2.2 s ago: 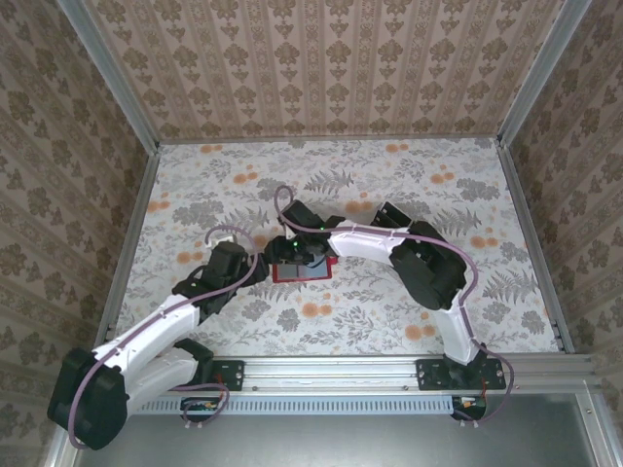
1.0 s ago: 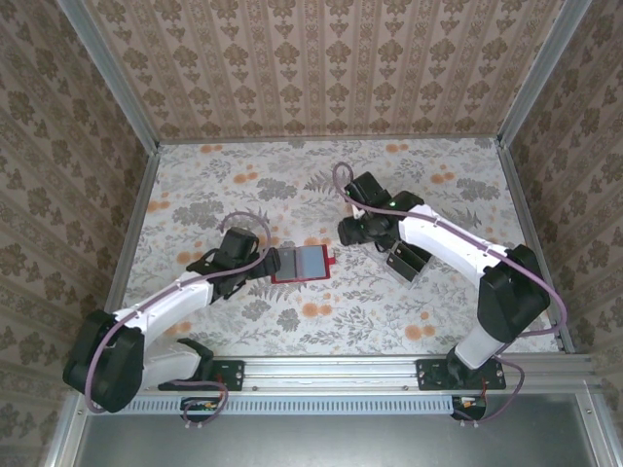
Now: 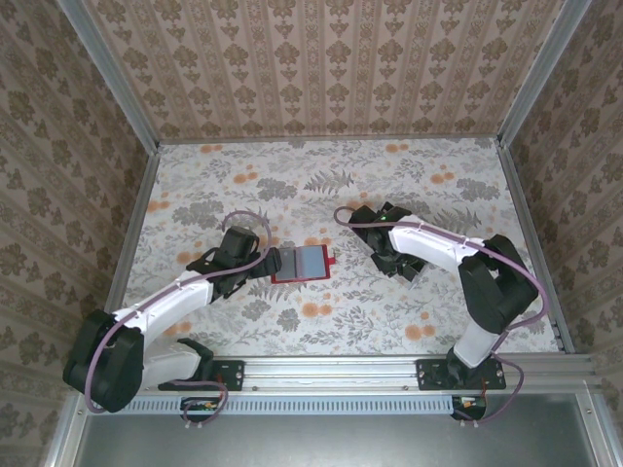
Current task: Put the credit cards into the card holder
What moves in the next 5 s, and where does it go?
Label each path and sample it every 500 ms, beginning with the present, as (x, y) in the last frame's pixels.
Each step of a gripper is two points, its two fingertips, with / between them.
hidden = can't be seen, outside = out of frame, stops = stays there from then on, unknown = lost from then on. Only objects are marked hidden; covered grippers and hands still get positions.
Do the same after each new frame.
black credit card: (402, 267) (401, 267) (391, 266) (378, 265) (350, 262) (322, 259) (302, 258) (307, 257) stops
robot's left gripper: (241, 264)/(273, 258) (241, 264)/(273, 258) (241, 264)/(273, 258) (241, 264)/(273, 258) (240, 263)/(273, 258) (239, 266)/(271, 262) (236, 267)/(269, 263) (241, 261)/(274, 259) (254, 258)/(287, 259) (249, 265)/(282, 266) (248, 267)/(281, 266)
robot's right gripper: (397, 267)/(408, 260) (400, 267)/(405, 263) (400, 266)/(403, 264) (396, 266)/(397, 265) (390, 252)/(391, 252) (335, 247)/(335, 247) (304, 257)/(304, 257) (313, 255)/(314, 255) stops

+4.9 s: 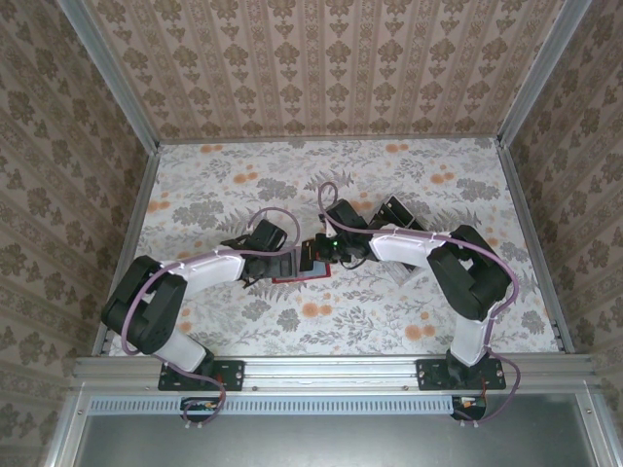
black credit card: (308, 255) (307, 253) (305, 252) (304, 254) (305, 257) (305, 259) (304, 260) (303, 261) (302, 261) (301, 262) (297, 262)
robot's right gripper: (313, 255)/(314, 255) (311, 253)/(311, 254) (310, 251)/(311, 251) (309, 253)/(310, 253) (311, 257)/(312, 257) (315, 259)/(315, 259) (311, 261)/(312, 261) (309, 262)/(310, 262) (310, 261)/(311, 262) (308, 261)/(309, 261) (302, 261)/(302, 261)

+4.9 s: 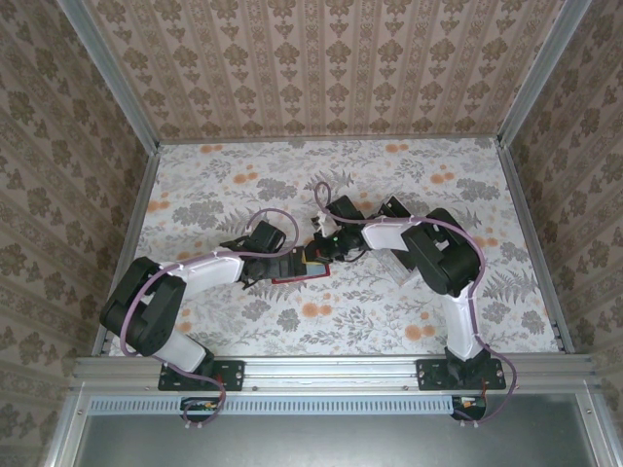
black credit card: (298, 262) (293, 262) (289, 262) (285, 263) (280, 264) (292, 265) (297, 266) (297, 266) (296, 265) (295, 265) (290, 265)
robot's left gripper: (248, 267)/(281, 266) (236, 261)/(268, 255) (231, 273)/(264, 267) (231, 273)/(264, 268) (232, 273)/(264, 268) (232, 273)/(264, 268) (232, 273)/(265, 267) (232, 273)/(265, 268) stops
robot's right gripper: (304, 261)/(304, 261) (301, 262)/(302, 262) (301, 262)/(302, 262) (296, 262)/(297, 262) (286, 264)/(288, 264) (292, 263)/(303, 264) (302, 255)/(314, 255) (304, 265)/(304, 265) (311, 267)/(311, 266) (310, 266)/(311, 266) (302, 268)/(302, 268)

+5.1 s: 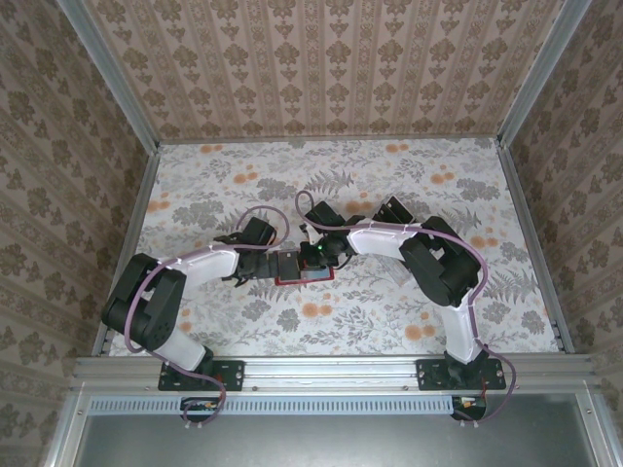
robot's left gripper: (237, 271)/(270, 269) (237, 271)/(270, 269) (236, 270)/(269, 267) (230, 260)/(262, 253) (232, 269)/(265, 263) (238, 276)/(271, 273) (236, 272)/(269, 269) (234, 276)/(267, 273) (234, 276)/(267, 274) (233, 270)/(266, 267) (238, 267)/(271, 264)
robot's right gripper: (300, 268)/(301, 268) (298, 270)/(299, 270) (306, 255)/(309, 256) (310, 253)/(322, 253) (303, 261)/(305, 261) (301, 270)/(302, 270) (301, 273)/(302, 273) (301, 274)/(301, 273) (296, 273)/(297, 273) (302, 248)/(313, 248) (303, 255)/(314, 255)

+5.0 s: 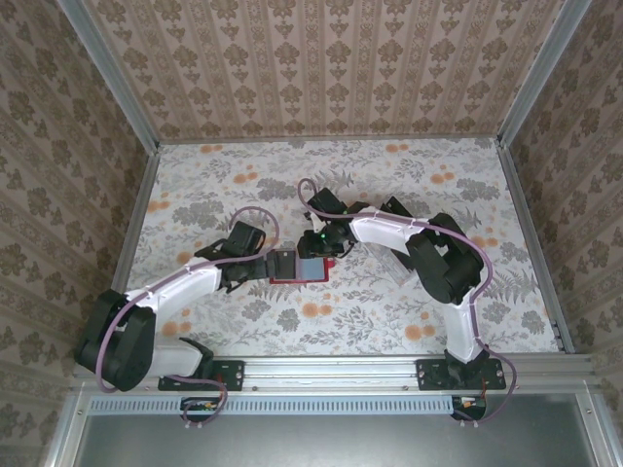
robot's left gripper: (238, 267)/(271, 264) (253, 265)/(286, 265) (251, 266)/(284, 265) (237, 264)/(270, 260) stops
robot's right gripper: (303, 255)/(314, 254) (298, 260)/(310, 260) (302, 258)/(314, 258) (311, 284)/(324, 284) (310, 282)/(323, 282) (307, 275)/(320, 276) (313, 279)/(327, 280) (309, 274)/(322, 275) (310, 276)/(323, 276) (312, 278)/(325, 279) (308, 275)/(321, 276)

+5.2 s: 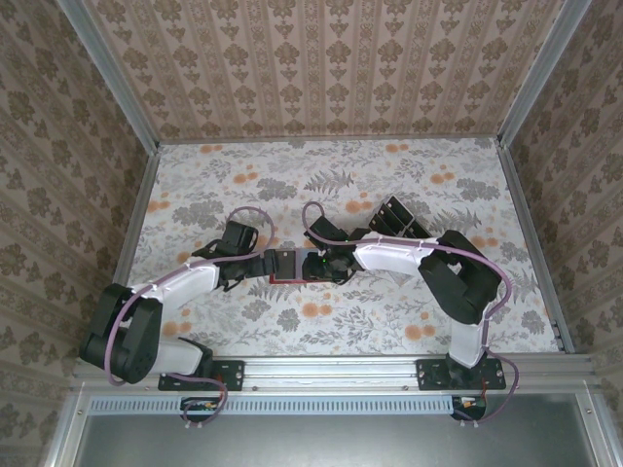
robot's left gripper: (239, 266)/(271, 262) (240, 267)/(271, 262) (240, 267)/(271, 262) (244, 268)/(276, 265) (250, 270)/(282, 268) (257, 266)/(289, 266) (269, 265)/(300, 267) stops
robot's right gripper: (308, 275)/(321, 276) (302, 274)/(314, 275) (300, 267)/(312, 268) (301, 244)/(313, 245) (302, 255)/(314, 255) (294, 256)/(305, 257) (293, 256)/(305, 257) (294, 254)/(306, 255) (299, 251)/(313, 253) (304, 255)/(317, 258) (304, 257)/(318, 260)

